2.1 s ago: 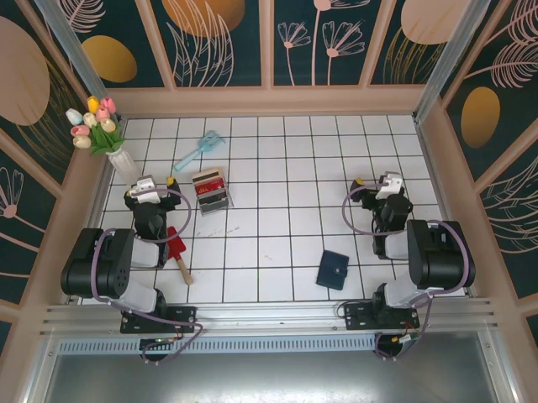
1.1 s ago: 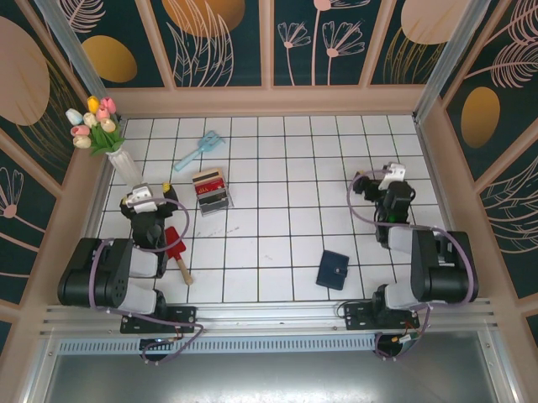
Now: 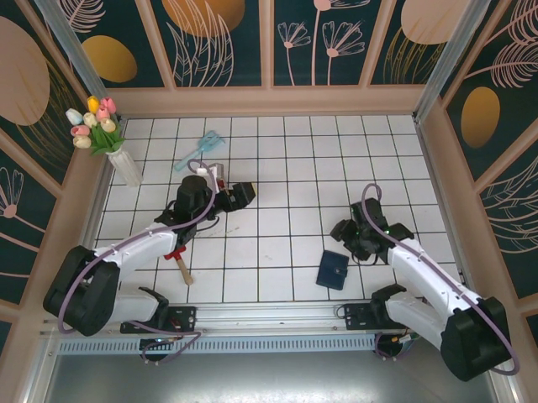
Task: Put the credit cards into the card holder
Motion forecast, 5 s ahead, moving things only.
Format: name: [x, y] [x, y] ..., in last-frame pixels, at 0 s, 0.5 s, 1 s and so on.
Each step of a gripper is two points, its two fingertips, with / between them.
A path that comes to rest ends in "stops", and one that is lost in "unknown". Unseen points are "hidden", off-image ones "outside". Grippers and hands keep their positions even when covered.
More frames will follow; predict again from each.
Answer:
navy blue card holder: [333, 270] [320, 268] [308, 265] [296, 265] [285, 269] [275, 260] [280, 251] [284, 248] [285, 246] [286, 243] [288, 240]
robot's left gripper: [234, 192]/[254, 188] [238, 199]/[258, 196] [235, 206]/[256, 203] [234, 207]/[255, 203] [233, 209]/[252, 204] [228, 213]/[249, 208] [232, 218]/[250, 212] [260, 230]/[273, 224] [269, 240]/[279, 235] [277, 231]/[279, 230] [278, 229]/[279, 228]
robot's right gripper: [337, 235]/[351, 246] [327, 260]/[341, 270] [291, 232]/[304, 240] [294, 251]/[311, 256] [287, 265]/[299, 267] [282, 255]/[285, 256] [295, 240]/[296, 241] [298, 244]/[304, 248] [299, 249]/[303, 251] [302, 242]/[308, 245] [294, 238]/[301, 239]

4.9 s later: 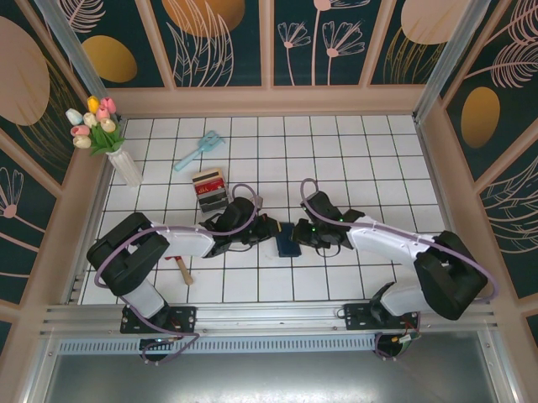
clear box of cards: [212, 191] [212, 191] [212, 191] [212, 191] [212, 191] [212, 191] [213, 191] [235, 193] [251, 196] [264, 197] [277, 197]
red credit card: [210, 186] [210, 186] [210, 186] hidden hidden [210, 186] [212, 186] [235, 188] [252, 192] [265, 193] [278, 194]
robot's left gripper: [278, 229]/[279, 228] [278, 229]/[279, 228] [276, 230]/[278, 229] [271, 229]/[274, 228] [254, 223]/[267, 220] [185, 180]/[208, 164] [191, 189]/[212, 173] [219, 180]/[236, 167] [237, 186]/[256, 174] [238, 197]/[255, 185] [266, 187]/[281, 178]
robot's right gripper: [297, 237]/[303, 238] [286, 237]/[296, 239] [293, 235]/[295, 235] [310, 236]/[313, 237] [310, 226]/[320, 228] [285, 192]/[302, 196] [285, 191]/[303, 195] [291, 196]/[308, 201] [286, 197]/[299, 202] [274, 204]/[284, 210] [292, 197]/[302, 204]

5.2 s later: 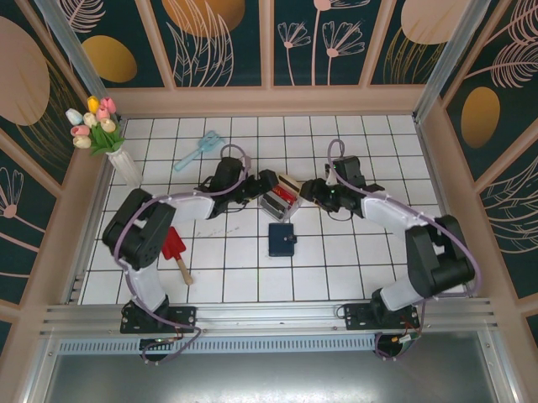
robot's left gripper: [259, 190]/[276, 180] [234, 201]/[253, 190] [250, 211]/[269, 203] [263, 221]/[281, 216] [271, 223]/[273, 222] [267, 224]/[267, 224] [266, 224]/[267, 224] [247, 225]/[256, 222] [209, 218]/[218, 211] [228, 203]/[242, 194] [258, 197]/[270, 187]
robot's right gripper: [301, 194]/[311, 200] [284, 232]/[302, 234] [294, 234]/[296, 234] [292, 224]/[293, 225] [293, 224]/[296, 225] [309, 219]/[320, 224] [278, 225]/[286, 227] [271, 234]/[289, 235] [267, 239]/[287, 235] [278, 190]/[300, 191] [294, 175]/[312, 175]

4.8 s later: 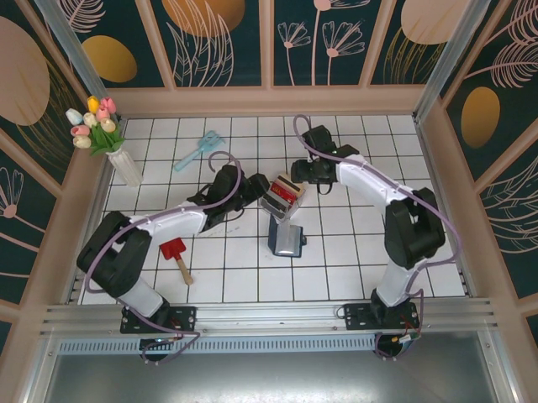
robot's left gripper: [251, 192]/[265, 182] [263, 197]/[273, 188] [268, 191]/[278, 183] [260, 195]/[271, 186] [262, 199]/[271, 190] stops
robot's right gripper: [297, 176]/[316, 176] [289, 176]/[303, 177] [293, 183]/[308, 185] [291, 179]/[304, 177] [287, 187]/[299, 182] [287, 188]/[298, 183] [289, 188]/[298, 183] [290, 187]/[298, 183] [291, 186]/[297, 183] [293, 182]/[296, 181] [291, 179]/[291, 179]

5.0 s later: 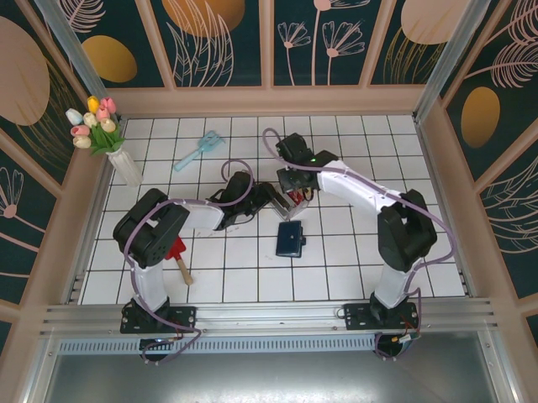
red credit card: [292, 191] [295, 173] [293, 165] [290, 162] [295, 173] [304, 206] [309, 232] [302, 229] [296, 226] [293, 224] [290, 224]
robot's left gripper: [264, 200]/[273, 192] [266, 186]/[277, 175] [282, 170]/[285, 161] [285, 160]/[285, 160] [288, 159]/[288, 158] [274, 185]/[284, 176] [276, 221]/[302, 219] [270, 234]/[297, 235] [270, 234]/[292, 237] [270, 234]/[282, 235] [272, 233]/[273, 233]
robot's right gripper: [291, 179]/[291, 179] [299, 168]/[299, 168] [300, 156]/[300, 157] [298, 156]/[299, 157] [300, 156]/[300, 157] [318, 195]/[318, 195] [315, 227]/[315, 228] [306, 224]/[306, 224] [301, 223]/[301, 223] [297, 220]/[298, 220] [296, 220]/[296, 220]

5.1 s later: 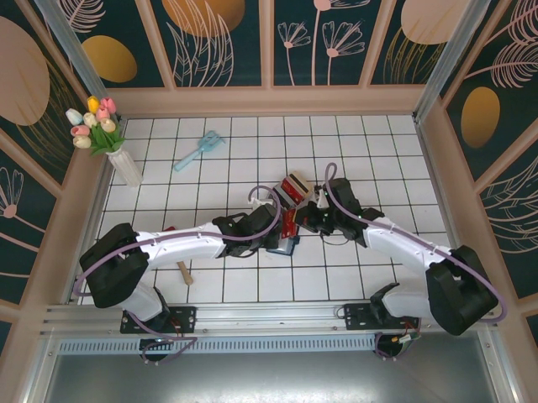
red credit card: [289, 223] [295, 226] [303, 231] [300, 230] [287, 227] [285, 232] [286, 231] [286, 234] [283, 238] [279, 239] [274, 240]
robot's left gripper: [272, 233]/[273, 233] [271, 232]/[272, 232] [268, 234]/[269, 233] [266, 234]/[267, 233] [266, 238]/[267, 238] [248, 237]/[267, 231] [254, 236]/[262, 234] [253, 238]/[258, 237] stops
robot's right gripper: [295, 219]/[295, 219] [302, 227]/[302, 227] [305, 227]/[305, 228] [302, 228]/[302, 229] [291, 224]/[291, 224] [291, 230]/[291, 230] [289, 229]/[289, 229] [293, 231]/[293, 231] [290, 234]/[290, 234] [286, 236]/[286, 236] [278, 237]/[281, 238]

